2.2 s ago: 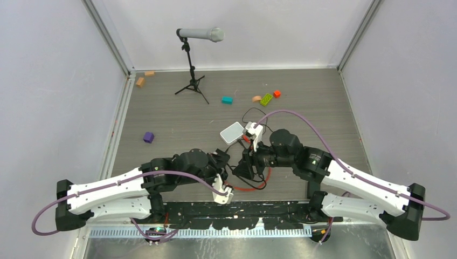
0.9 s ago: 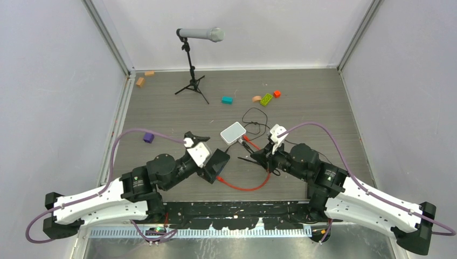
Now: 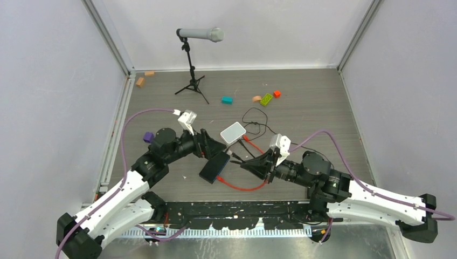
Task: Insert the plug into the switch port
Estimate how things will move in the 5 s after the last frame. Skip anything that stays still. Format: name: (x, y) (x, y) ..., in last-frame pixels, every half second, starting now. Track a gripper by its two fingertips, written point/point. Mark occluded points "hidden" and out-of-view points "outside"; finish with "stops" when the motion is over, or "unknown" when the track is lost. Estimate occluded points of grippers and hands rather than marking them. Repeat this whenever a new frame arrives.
black ethernet cable with plug: (254, 159) (249, 162) (244, 165) (250, 162) (242, 167) (239, 168) (239, 169) (239, 169) (239, 168) stops
robot's left gripper: (213, 140)/(226, 145) (229, 147)/(230, 161) (226, 151)/(224, 169) (209, 146)/(211, 176) (213, 163)/(210, 188) (211, 170)/(207, 191) (211, 172)/(208, 186) (211, 173)/(209, 183) (212, 175)/(211, 178) (218, 172)/(218, 175) (217, 170)/(217, 173)
robot's right gripper: (241, 163)/(241, 163) (226, 180)/(226, 180) (227, 178)/(227, 178) (241, 171)/(241, 171) (225, 188)/(225, 188) (223, 183)/(223, 183) (222, 182)/(222, 182) (221, 184)/(221, 184) (222, 187)/(223, 180) (223, 182)/(225, 165) (219, 175)/(220, 167)

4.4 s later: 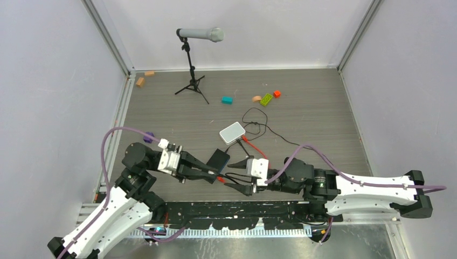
black ethernet cable with plug: (240, 165) (240, 165) (241, 165) (243, 165) (241, 168) (240, 169) (241, 167) (248, 165) (255, 166) (259, 164) (256, 162)
robot's left gripper: (218, 172)/(217, 174) (217, 171)/(217, 173) (218, 168)/(217, 175) (215, 155)/(215, 176) (218, 155)/(218, 173) (219, 157)/(218, 175) (219, 150)/(222, 161) (199, 139)/(209, 139) (194, 151)/(204, 149) (197, 153)/(209, 151) (202, 156)/(214, 154)
robot's right gripper: (224, 183)/(227, 166) (219, 175)/(221, 166) (220, 172)/(220, 172) (230, 168)/(230, 168) (216, 189)/(216, 189) (218, 189)/(218, 189) (220, 184)/(220, 184) (237, 162)/(237, 162) (242, 174)/(242, 174) (240, 176)/(240, 176) (233, 172)/(233, 172)

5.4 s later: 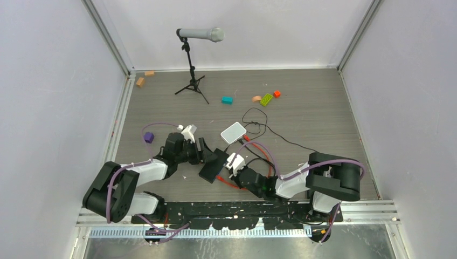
black network switch: (214, 165) (214, 164) (214, 163) (219, 162) (221, 162) (223, 160) (223, 157) (223, 156) (223, 154) (223, 155) (224, 159)
white network box: (233, 133) (233, 132) (233, 132) (235, 131) (236, 130) (239, 130) (240, 129) stops
red ethernet cable: (250, 167) (250, 166) (251, 166) (253, 164) (255, 162) stops
robot's left gripper: (207, 157)/(216, 155) (210, 157)/(218, 156) (212, 155)/(219, 156) (218, 152)/(224, 153) (219, 154)/(227, 156) (222, 152)/(229, 155) (223, 150)/(229, 153) (224, 149)/(231, 152) (224, 147)/(231, 151) (223, 146)/(231, 149) (223, 151)/(231, 154)
robot's right gripper: (231, 170)/(231, 170) (231, 169)/(232, 169) (232, 169)/(232, 169) (235, 166)/(235, 166) (239, 167)/(239, 167) (241, 165)/(241, 165) (240, 161)/(240, 161) (241, 159)/(241, 159) (239, 157)/(239, 157) (239, 156)/(239, 156) (240, 165)/(240, 164)

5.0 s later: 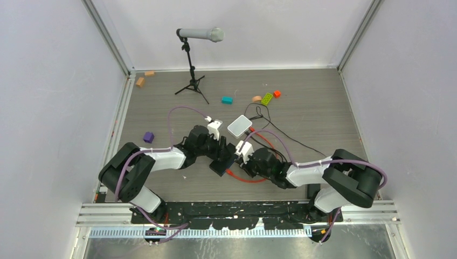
black network switch: (224, 160) (228, 165) (228, 165) (227, 165) (226, 162) (224, 161) (222, 160) (217, 156) (211, 151) stops
black ethernet cable with plug: (261, 156) (262, 161) (262, 161) (262, 162) (262, 162) (261, 162) (259, 162) (254, 161) (246, 161) stops
red ethernet cable: (256, 160) (259, 162) (259, 162) (260, 162) (258, 161) (257, 161) (256, 161) (251, 159) (242, 158) stops
robot's left gripper: (224, 151)/(231, 154) (225, 157)/(232, 160) (225, 158)/(232, 161) (225, 158)/(232, 162) (227, 157)/(233, 161) (225, 153)/(232, 157) (222, 152)/(232, 157) (196, 125)/(216, 129) (174, 144)/(196, 145) (167, 143)/(189, 143) (153, 145)/(177, 146)
robot's right gripper: (240, 166)/(241, 164) (239, 171)/(243, 166) (242, 171)/(245, 167) (242, 168)/(242, 168) (241, 167)/(241, 167) (238, 164)/(238, 164) (237, 164)/(237, 164) (229, 160)/(231, 157) (217, 135)/(226, 128) (295, 120)/(306, 124) (312, 132)/(323, 137)

